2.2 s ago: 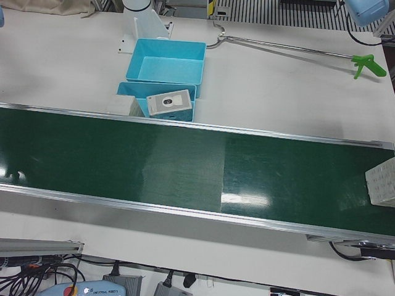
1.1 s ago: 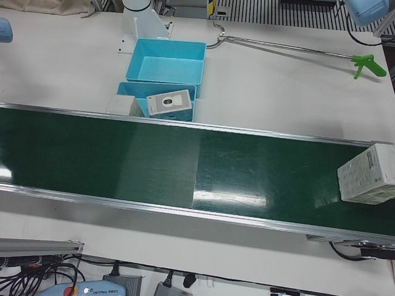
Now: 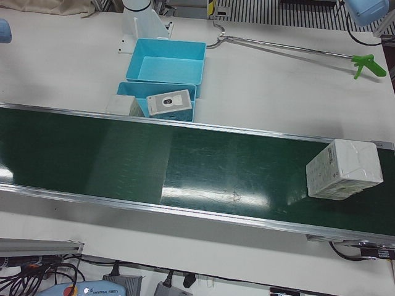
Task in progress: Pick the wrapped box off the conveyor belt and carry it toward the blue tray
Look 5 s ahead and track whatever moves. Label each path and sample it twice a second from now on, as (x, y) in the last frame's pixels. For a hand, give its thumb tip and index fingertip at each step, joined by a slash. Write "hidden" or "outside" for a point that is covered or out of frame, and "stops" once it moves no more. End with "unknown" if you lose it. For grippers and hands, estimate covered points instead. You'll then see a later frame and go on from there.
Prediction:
white wrapped box: (343, 170) (328, 168) (312, 166) (296, 164) (281, 162) (265, 161) (248, 159) (232, 157) (216, 154) (199, 153) (182, 151)

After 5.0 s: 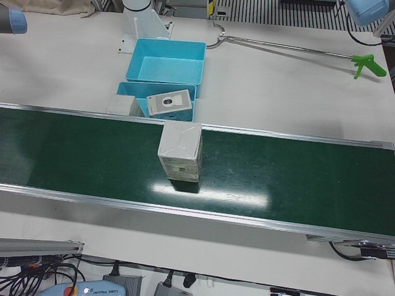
white wrapped box: (181, 151) (166, 150) (152, 148) (137, 147) (123, 145) (109, 143) (95, 141) (81, 140) (68, 138) (55, 136) (42, 135)
five-fingered robot hand: outside outside outside outside outside (14, 98)/(2, 153) (19, 99)/(6, 153) (25, 99)/(10, 154) (24, 99)/(9, 154) (23, 98)/(8, 154) (28, 99)/(12, 154)

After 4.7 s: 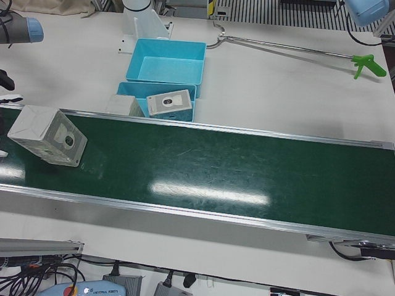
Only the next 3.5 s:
white wrapped box: (49, 136) (36, 134) (28, 113) (21, 87) (27, 68) (63, 67) (99, 66) (120, 65)
five-fingered robot hand: (23, 97)/(8, 154) (31, 100)/(16, 155) (23, 82)/(15, 135) (10, 58)/(12, 109) (13, 41)/(22, 90) (54, 41)/(60, 88) (95, 41)/(99, 87) (118, 41)/(122, 86)

